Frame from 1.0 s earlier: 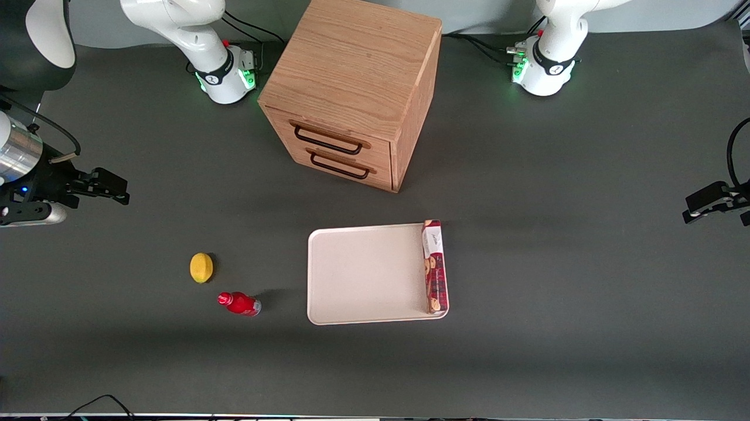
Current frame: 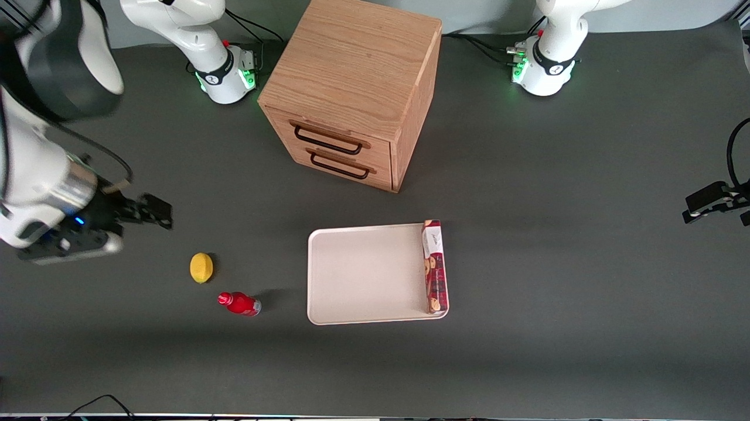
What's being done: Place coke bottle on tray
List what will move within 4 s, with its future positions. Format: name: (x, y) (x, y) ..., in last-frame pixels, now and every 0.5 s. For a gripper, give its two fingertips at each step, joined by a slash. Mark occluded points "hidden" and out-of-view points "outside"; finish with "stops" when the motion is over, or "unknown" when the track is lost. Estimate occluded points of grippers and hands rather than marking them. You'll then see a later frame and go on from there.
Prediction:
red coke bottle: (240, 304) (240, 304) (240, 304) (240, 304) (238, 290) (264, 253) (315, 269) (324, 271) (328, 271)
left gripper: (171, 209)/(171, 226) (233, 281)/(231, 293) (243, 293)/(241, 305) (239, 294)/(236, 304) (235, 278)/(231, 290) (258, 234)/(252, 247) (319, 256)/(314, 267) (317, 259)/(312, 273) (315, 261)/(312, 276)

